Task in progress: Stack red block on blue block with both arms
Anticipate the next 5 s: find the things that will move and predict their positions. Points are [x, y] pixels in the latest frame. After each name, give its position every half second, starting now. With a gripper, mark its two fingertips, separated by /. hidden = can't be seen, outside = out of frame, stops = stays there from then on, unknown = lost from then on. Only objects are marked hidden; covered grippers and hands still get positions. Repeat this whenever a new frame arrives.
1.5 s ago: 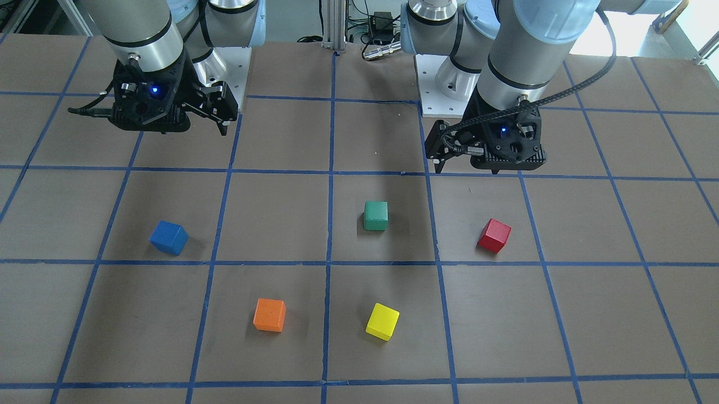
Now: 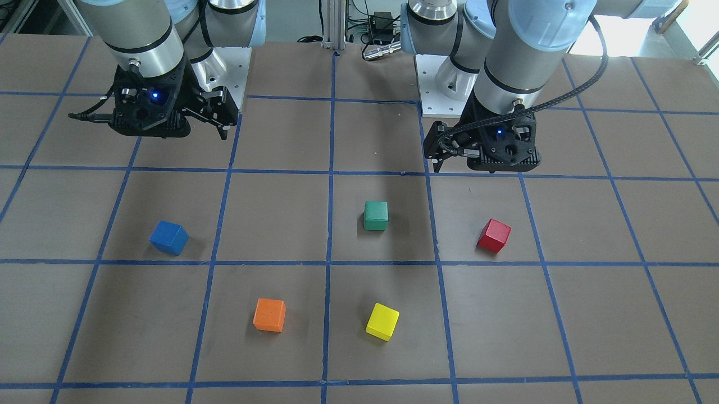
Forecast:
robot's left gripper: [488, 169]/[439, 168] [490, 168]/[440, 167] [490, 169]/[440, 167] [488, 170]/[438, 168] [489, 170]/[439, 168] [489, 171]/[439, 168] [489, 170]/[439, 168] [490, 170]/[439, 167] [490, 170]/[439, 167] [492, 174]/[442, 167] [500, 183]/[452, 171]
robot's right gripper: [224, 136]/[169, 134] [225, 138]/[171, 137] [225, 138]/[171, 137] [225, 140]/[171, 139] [228, 143]/[174, 142] [231, 145]/[177, 145] [230, 145]/[177, 146] [230, 148]/[177, 149] [231, 150]/[177, 150] stops

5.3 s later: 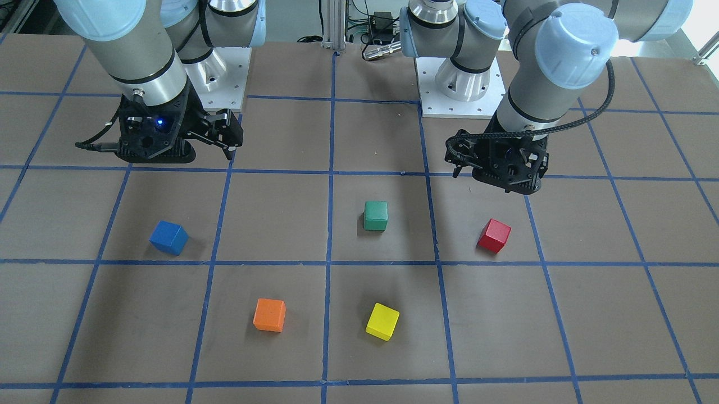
red block: [494, 236] [494, 236] [494, 236] [494, 236] [494, 236] [494, 236] [494, 237] [492, 237] [468, 232] [411, 219] [371, 214]
robot's left gripper: [506, 188]/[459, 174] [522, 204]/[478, 189] [532, 218]/[492, 200] [525, 228]/[489, 207] [520, 240]/[485, 219] [512, 242]/[482, 223] [512, 240]/[492, 228] [512, 237]/[490, 226] [483, 227]/[458, 220] [421, 213]/[395, 208] [382, 211]/[358, 208]

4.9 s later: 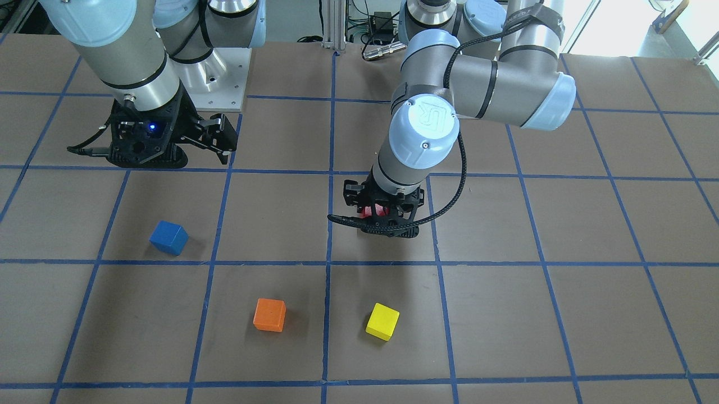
red block: [375, 213] [342, 221] [323, 228] [318, 230] stops
robot's left gripper: [387, 211]/[362, 208] [354, 220]/[330, 218] [337, 226]/[314, 223] [334, 226]/[308, 223] [340, 224]/[302, 220] [357, 228]/[314, 225] [410, 224]/[363, 223] [481, 206]/[431, 203] [519, 171]/[466, 168] [522, 163]/[469, 160] [520, 164]/[468, 161]
robot's right gripper: [224, 160]/[170, 160] [224, 160]/[170, 159] [223, 160]/[170, 160] [223, 160]/[169, 160] [223, 160]/[168, 159] [224, 159]/[170, 158] [228, 159]/[174, 159] [232, 164]/[180, 163] [252, 181]/[202, 179] [293, 204]/[247, 202] [325, 224]/[282, 222]

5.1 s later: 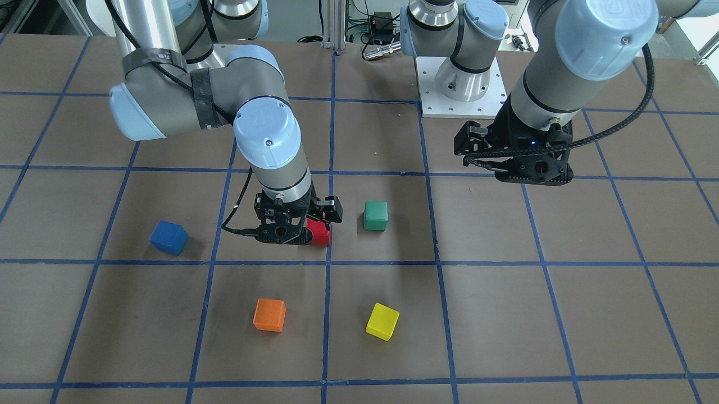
red block: [318, 230] [318, 230] [318, 230] [318, 230] [319, 231] [307, 237] [251, 243] [214, 244] [191, 242] [167, 241] [160, 238]
robot's right gripper: [327, 225]/[284, 223] [333, 229]/[292, 226] [334, 230]/[295, 226] [334, 230]/[298, 226] [330, 228]/[307, 227] [325, 234]/[301, 231] [267, 239]/[240, 235] [193, 248]/[165, 241] [164, 246]/[139, 236] [167, 245]/[144, 235] [170, 241]/[147, 231]

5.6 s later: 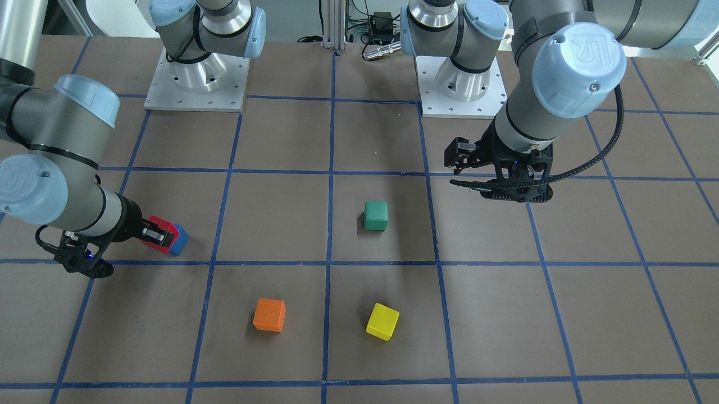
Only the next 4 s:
robot's left gripper: [508, 172]/[459, 170] [508, 172]/[459, 170] [507, 172]/[458, 170] [507, 172]/[457, 169] [506, 172]/[457, 169] [508, 175]/[459, 173] [506, 176]/[455, 178] [475, 149]/[423, 149] [472, 146]/[420, 141]
robot's right gripper: [169, 239]/[147, 229] [170, 238]/[148, 228] [171, 236]/[149, 226] [169, 234]/[147, 224] [172, 235]/[143, 223] [159, 237]/[118, 220] [160, 212]/[106, 200] [210, 180]/[153, 173] [225, 157]/[170, 150]

